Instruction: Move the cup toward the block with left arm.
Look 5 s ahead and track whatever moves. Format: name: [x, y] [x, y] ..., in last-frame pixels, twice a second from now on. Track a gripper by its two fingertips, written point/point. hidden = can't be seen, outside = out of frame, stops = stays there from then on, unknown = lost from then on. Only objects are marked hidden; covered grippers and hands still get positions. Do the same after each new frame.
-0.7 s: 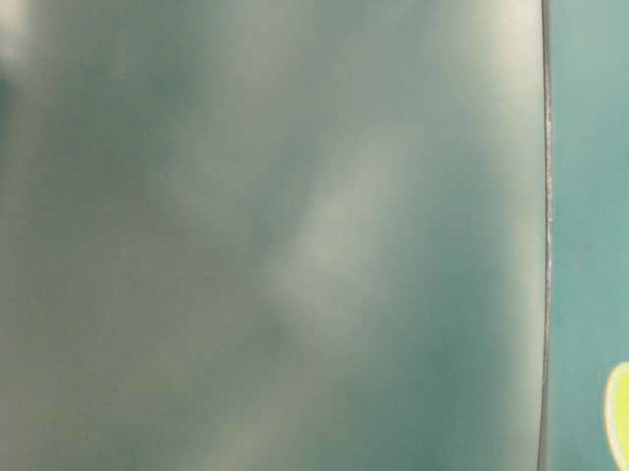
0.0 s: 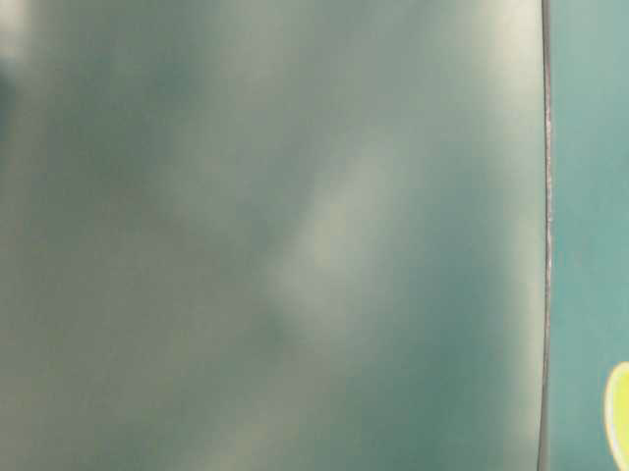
yellow-orange cup: [619, 414] [619, 414] [619, 414] [619, 414] [619, 414] [619, 413] [619, 408] [619, 403] [618, 396] [594, 358] [533, 268]
left gripper: outside outside outside outside outside outside outside [627, 451]/[627, 405] [627, 447]/[627, 404] [611, 383]/[592, 366] [552, 247]/[516, 273]

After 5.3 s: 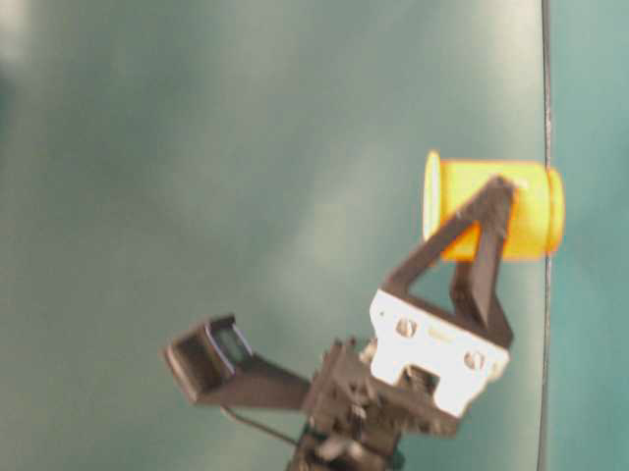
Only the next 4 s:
yellow-orange cup: [493, 209] [490, 143] [482, 99] [473, 55] [468, 27] stops
left gripper: [502, 182]/[477, 216] [500, 108]/[477, 147] [489, 67]/[468, 102] [477, 25]/[459, 56] [470, 0]/[453, 28] stops

